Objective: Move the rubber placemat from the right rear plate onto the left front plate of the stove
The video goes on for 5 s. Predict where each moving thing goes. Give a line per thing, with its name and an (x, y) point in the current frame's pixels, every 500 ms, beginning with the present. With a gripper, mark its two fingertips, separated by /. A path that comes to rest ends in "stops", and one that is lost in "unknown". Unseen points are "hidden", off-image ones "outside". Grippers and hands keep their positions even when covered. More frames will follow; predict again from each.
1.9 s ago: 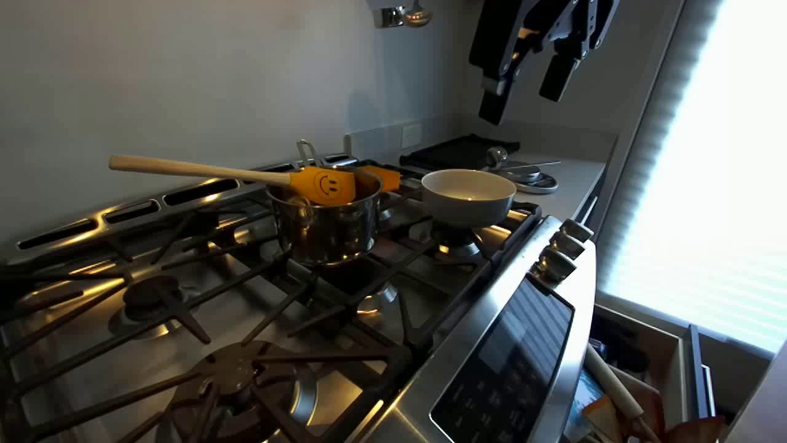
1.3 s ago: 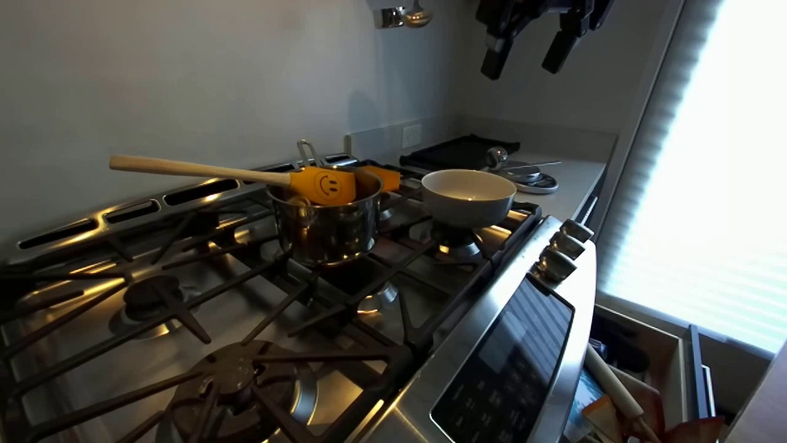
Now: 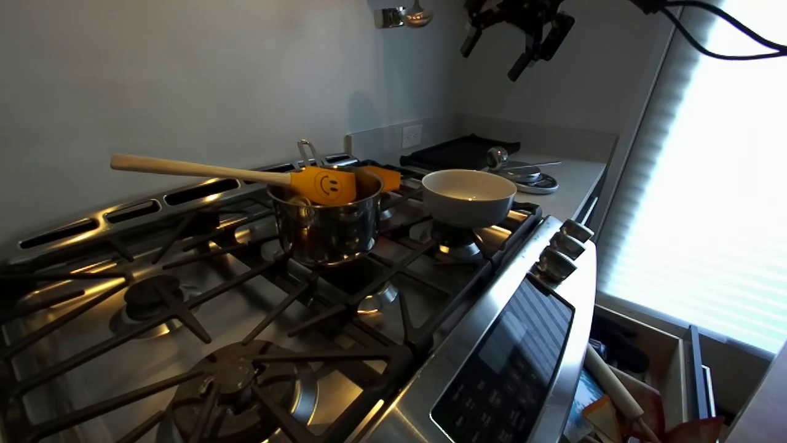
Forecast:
gripper: (507, 78)/(464, 58) (497, 102)/(464, 77) (491, 102)/(458, 78) (468, 123)/(441, 100) (433, 163)/(407, 142) (436, 165)/(409, 146) (426, 171)/(398, 158) (406, 182)/(379, 167) (398, 185)/(383, 177) (391, 178)/(389, 177) (375, 152)/(373, 151)

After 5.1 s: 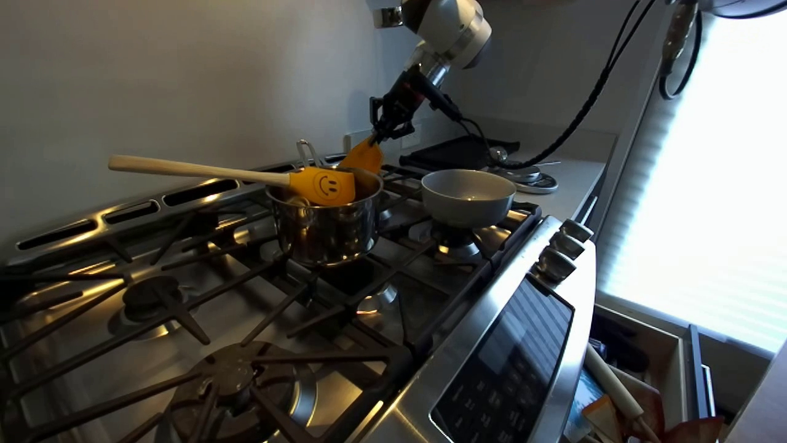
orange hexagonal rubber placemat: (355, 166) (353, 163) (368, 154) (387, 143) (402, 136) (391, 152) (380, 159) (370, 165) (357, 168) (333, 163) (275, 152)
gripper: (374, 149)/(372, 148) (370, 135)/(368, 134) (351, 119)/(349, 118) (383, 104)/(380, 103) (408, 103)/(406, 103) (400, 116)/(397, 116) (386, 130)/(382, 130) (369, 115)/(365, 115) (352, 110)/(348, 110) (310, 103)/(305, 103) (265, 85)/(260, 85)

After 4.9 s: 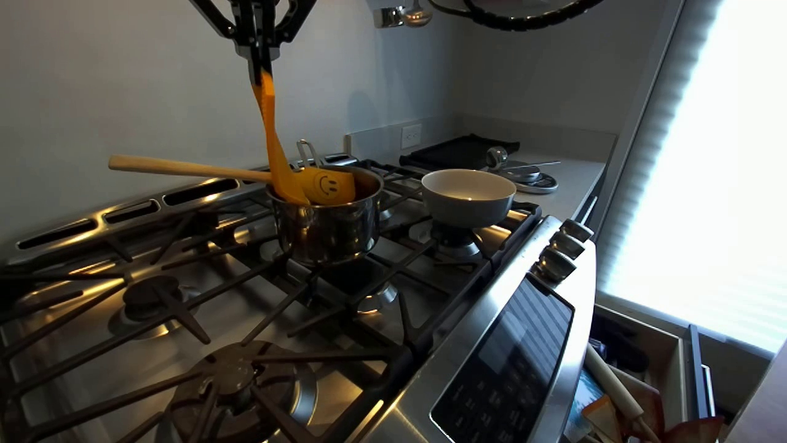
orange hexagonal rubber placemat: (278, 153) (253, 149) (232, 177) (230, 205) (217, 229) (179, 242) (68, 254) (36, 352) (9, 425) (0, 442) hidden
gripper: (267, 84)/(262, 84) (247, 98)/(243, 98) (222, 117)/(215, 116) (207, 139)/(199, 139) (213, 150)/(206, 149) (173, 184)/(166, 184) (57, 185)/(48, 185) outside outside outside outside

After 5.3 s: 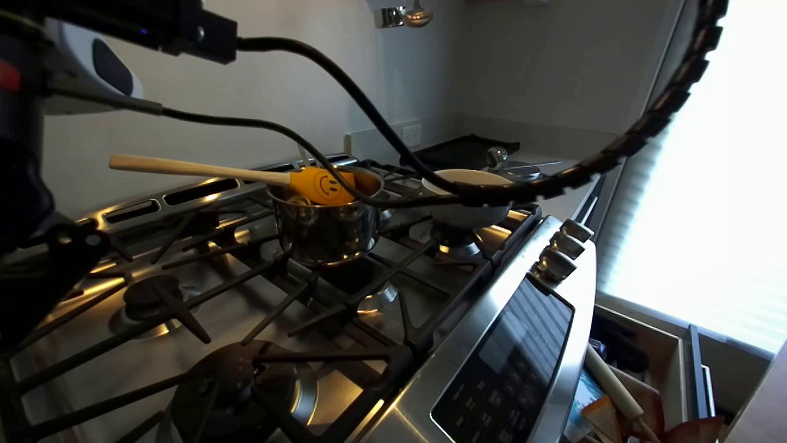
orange hexagonal rubber placemat: hidden hidden (140, 438) (222, 404) (282, 378) (303, 368) (311, 367) stops
gripper: outside outside outside (260, 312)/(252, 316) (290, 287)/(285, 291) (316, 276)/(312, 279) (319, 246)/(283, 276) (239, 231)/(120, 283) (239, 247)/(95, 310) (226, 352)/outside (289, 361)/outside

